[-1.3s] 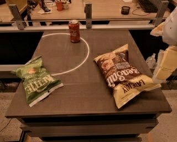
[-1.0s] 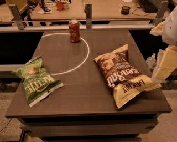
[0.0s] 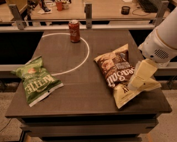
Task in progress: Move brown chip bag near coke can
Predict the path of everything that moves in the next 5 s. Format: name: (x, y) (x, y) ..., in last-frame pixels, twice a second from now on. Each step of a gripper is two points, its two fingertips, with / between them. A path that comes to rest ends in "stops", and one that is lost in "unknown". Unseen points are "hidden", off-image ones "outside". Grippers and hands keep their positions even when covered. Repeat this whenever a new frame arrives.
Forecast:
brown chip bag: (124, 75) (124, 75) (124, 75) (124, 75) (122, 74) (121, 72) (121, 71) (127, 61) (131, 52) (129, 51) (123, 48)
robot gripper: (131, 88)/(139, 48) (124, 92)/(133, 54) (118, 96)/(128, 59) (116, 97)/(125, 60) (114, 96)/(122, 62) (114, 90)/(119, 69) (114, 86)/(118, 73) (119, 73)/(123, 62) (123, 61)/(126, 52) (121, 60)/(124, 51) (115, 55)/(118, 47)

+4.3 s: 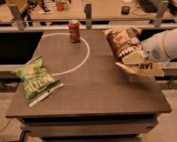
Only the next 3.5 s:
brown chip bag: (131, 52) (125, 49) (118, 45) (111, 42) (103, 41) (98, 41) (96, 40) (95, 40)
robot gripper: (123, 61)/(126, 52) (117, 57)/(120, 48) (110, 52)/(113, 45) (103, 49)/(106, 42) (96, 48)/(99, 41) (91, 47)/(94, 40) (89, 46)/(92, 40) (88, 46)/(92, 40)

